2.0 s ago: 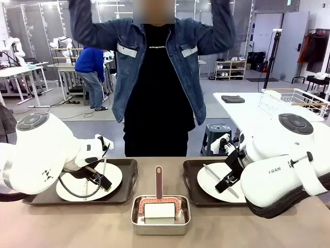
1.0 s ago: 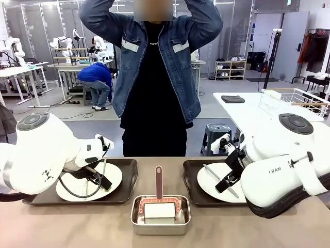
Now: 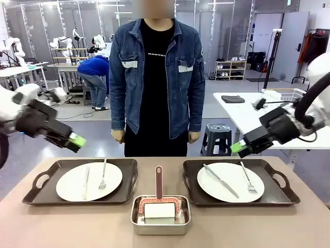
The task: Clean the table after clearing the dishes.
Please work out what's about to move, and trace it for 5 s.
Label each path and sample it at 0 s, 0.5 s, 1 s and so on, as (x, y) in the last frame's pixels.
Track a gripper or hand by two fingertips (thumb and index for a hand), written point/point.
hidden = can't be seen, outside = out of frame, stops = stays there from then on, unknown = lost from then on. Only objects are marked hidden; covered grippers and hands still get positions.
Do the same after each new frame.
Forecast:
dark brown tray: (86, 182) (86, 182) (86, 182) (86, 182) (86, 182) (86, 182) (87, 181) (111, 163) (165, 133) (204, 114) (223, 111)
white plate: (89, 181) (89, 181) (89, 181) (89, 181) (89, 181) (89, 181) (90, 180) (115, 161) (166, 131) (204, 112) (222, 109)
silver knife: (86, 183) (86, 183) (86, 183) (86, 183) (86, 183) (86, 183) (87, 182) (113, 163) (166, 132) (205, 113) (222, 110)
silver fork: (104, 175) (104, 175) (104, 175) (104, 175) (104, 175) (104, 175) (104, 175) (125, 156) (170, 127) (204, 110) (222, 107)
hand on the left: (124, 142)/(121, 144) (126, 145)/(123, 148) (129, 149)/(126, 151) (125, 151)/(122, 154) (100, 147)/(95, 151) (75, 144)/(68, 149) (54, 168)/(47, 169) (71, 160)/(64, 160) (132, 136)/(126, 140) (187, 119)/(183, 124) (220, 115)/(217, 120)
hand on the right: (189, 141)/(191, 143) (188, 145)/(189, 147) (186, 149)/(188, 152) (182, 152)/(184, 155) (167, 149)/(169, 152) (152, 146)/(155, 150) (134, 162)/(139, 165) (143, 143)/(150, 145) (171, 119)/(179, 118) (194, 103)/(200, 102) (205, 101)/(210, 102)
robot's left gripper: (85, 147)/(80, 151) (13, 136)/(22, 154) outside outside stops
robot's right gripper: (239, 156)/(231, 151) (287, 162)/(288, 143) outside outside stops

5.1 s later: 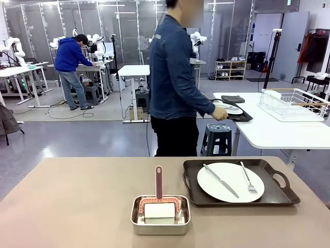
dark brown tray: (227, 110) (244, 112) (249, 112) stops
white plate: (226, 109) (242, 110) (246, 110) stops
silver knife: (226, 110) (242, 111) (245, 111) (245, 111) (245, 111) (245, 102) (245, 92) (245, 84) (245, 83) (262, 79) (273, 90)
silver fork: (225, 107) (242, 108) (245, 109) stops
dark gray cloth: (233, 99) (233, 99) (233, 99) (233, 99) (231, 98) (235, 94) (241, 89) (245, 85) (239, 84) (235, 86) (242, 87)
hand on the left: (227, 115)/(223, 119) (243, 116)/(240, 121) (246, 115)/(244, 120) (248, 107)/(246, 111) (248, 109)/(245, 112) (245, 103)/(242, 106) (242, 94)/(239, 98) (239, 86)/(237, 91) (240, 83)/(238, 88) (258, 82)/(256, 86) (274, 88)/(273, 93)
hand on the right: (207, 101)/(212, 102) outside outside outside outside outside outside (237, 81)/(243, 82) (234, 81)/(240, 81) outside outside
robot's left gripper: outside outside (60, 124)/(54, 122) (101, 158)/(97, 149) (100, 158)/(96, 149) (121, 160)/(119, 150) (144, 159)/(144, 151) (156, 166)/(156, 160) (160, 175)/(160, 169) (162, 182)/(162, 176) (161, 187)/(161, 182)

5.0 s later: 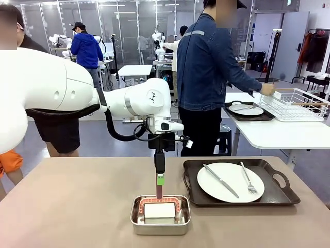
pink lint roller: (159, 199) (159, 199) (160, 198) (156, 181) (142, 164) (129, 161) (133, 154) (127, 163) (126, 173) (114, 178) (94, 181)
silver fork: (245, 109) (245, 109) (245, 106) (244, 94) (244, 88) (245, 87) (246, 89) (260, 79) (267, 87) (269, 92) (269, 94)
dark gray cloth: (242, 87) (236, 94) (232, 97) (239, 89) (243, 86) (244, 85) (250, 88) (237, 87) (230, 88) (230, 88) (233, 85)
hand on the left: (274, 88)/(273, 93) (259, 100)/(257, 104) (247, 106)/(244, 109) (242, 91)/(240, 94) (238, 86)/(235, 90) (240, 85)/(237, 90) (239, 86)/(236, 91) (259, 79)/(257, 84) (268, 83)/(266, 88) (265, 89)/(262, 94) (255, 94)/(252, 99)
hand on the right: outside outside outside (234, 82)/(240, 84) (235, 81)/(242, 82) (236, 80)/(242, 80) (242, 83)/(248, 84) outside outside outside outside
robot's left gripper: (161, 187)/(161, 182) (161, 188)/(161, 184) (161, 187)/(161, 186) (161, 167)/(160, 166) (129, 144)/(126, 145) (124, 147)/(120, 148) (124, 142)/(121, 144) (116, 150)/(113, 153) (120, 166)/(117, 169) (113, 172)/(110, 175) (94, 175)/(92, 178)

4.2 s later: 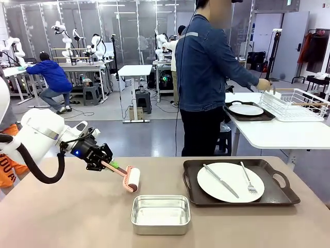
pink lint roller: (126, 177) (106, 179) (85, 182) (68, 184) (41, 184) (11, 183) (12, 173) (11, 167) (12, 167) (63, 151) (111, 151)
white plate: (246, 110) (246, 106) (247, 102) (246, 97) (241, 92) (239, 94) (242, 94) (242, 92) (270, 81) (292, 87) (306, 93)
dark gray cloth: (228, 89) (231, 87) (234, 84) (237, 83) (244, 90) (243, 87) (241, 86) (233, 87) (230, 91) (228, 94) (227, 96)
hand on the left: (271, 86)/(269, 91) (261, 91)/(258, 96) (251, 96)/(248, 101) (242, 98)/(239, 102) (236, 90)/(232, 96) (234, 91)/(230, 96) (236, 92)/(232, 96) (238, 90)/(232, 94) (259, 83)/(253, 88) (289, 82)/(290, 83) (310, 82)/(314, 81)
hand on the right: outside outside outside (231, 80)/(237, 78) (238, 89)/(244, 88) (234, 86)/(240, 86) (234, 85)/(240, 84) (232, 85)/(239, 86) outside outside outside
robot's left gripper: (117, 168)/(115, 171) (107, 173)/(105, 176) (81, 177)/(79, 180) (57, 177)/(55, 181) (31, 175)/(27, 179) (2, 173)/outside (6, 149)/(0, 151) (1, 153)/outside (2, 153)/outside (36, 134)/(31, 134) (117, 138)/(115, 135)

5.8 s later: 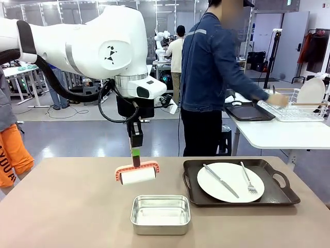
pink lint roller: (137, 165) (154, 177) (161, 186) (159, 192) (158, 197) stops
dark gray cloth: (229, 95) (233, 97) stops
hand on the left: (285, 105)/(288, 102) (231, 130)/(231, 131) (215, 139)/(211, 141) (220, 137)/(216, 140) (214, 131)/(209, 133) (200, 133)/(195, 134) (173, 135)/(169, 137) (146, 138)/(143, 140) (126, 141)/(124, 144) (135, 146)/(133, 149) (143, 148)/(141, 151)
hand on the right: outside outside outside outside outside outside outside outside (182, 141)/(183, 145) (190, 151)/(191, 155) (196, 153)/(198, 157)
robot's left gripper: (136, 154)/(135, 150) (157, 169)/(157, 165) (164, 175)/(164, 172) (159, 180)/(160, 177) (159, 186)/(160, 184) (159, 181)/(160, 173) (158, 176)/(159, 167) (159, 171)/(160, 162) (159, 173)/(160, 163) (159, 173)/(160, 163) (157, 158)/(155, 151)

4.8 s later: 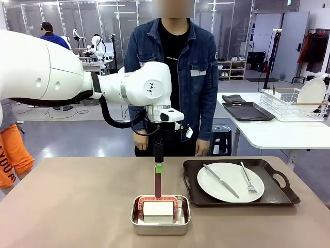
dark brown tray: (237, 182) (237, 182) (237, 182) (237, 182) (237, 182) (237, 182) (237, 182) (230, 176) (220, 155) (228, 130) (239, 109)
white plate: (230, 182) (230, 182) (230, 182) (230, 182) (230, 182) (230, 182) (230, 182) (224, 175) (217, 154) (227, 128) (238, 107)
silver knife: (221, 181) (221, 181) (221, 181) (221, 181) (221, 181) (221, 181) (221, 181) (216, 175) (211, 154) (223, 130) (236, 109)
silver fork: (248, 178) (248, 178) (248, 178) (248, 178) (248, 178) (248, 178) (248, 178) (239, 169) (227, 148) (231, 124) (236, 104)
hand on the left: (146, 147)/(144, 150) (138, 149)/(136, 152) (120, 150)/(118, 153) (122, 153)/(119, 156) (126, 154)/(123, 157) (148, 151)/(145, 154) (185, 162)/(181, 171) (180, 163)/(176, 168) (179, 151)/(177, 156) (203, 130)/(199, 135) (227, 113)/(222, 117)
hand on the right: (196, 152)/(198, 157) (195, 154)/(199, 157) (174, 154)/(177, 158) (178, 154)/(181, 158) (185, 154)/(188, 158) (214, 150)/(217, 156) (263, 163)/(271, 165) (248, 156)/(256, 156) (224, 137)/(231, 136) (218, 117)/(224, 116) (216, 100)/(220, 99)
robot's left gripper: (159, 172)/(160, 162) (119, 117)/(117, 124) (6, 129)/(16, 149) outside outside stops

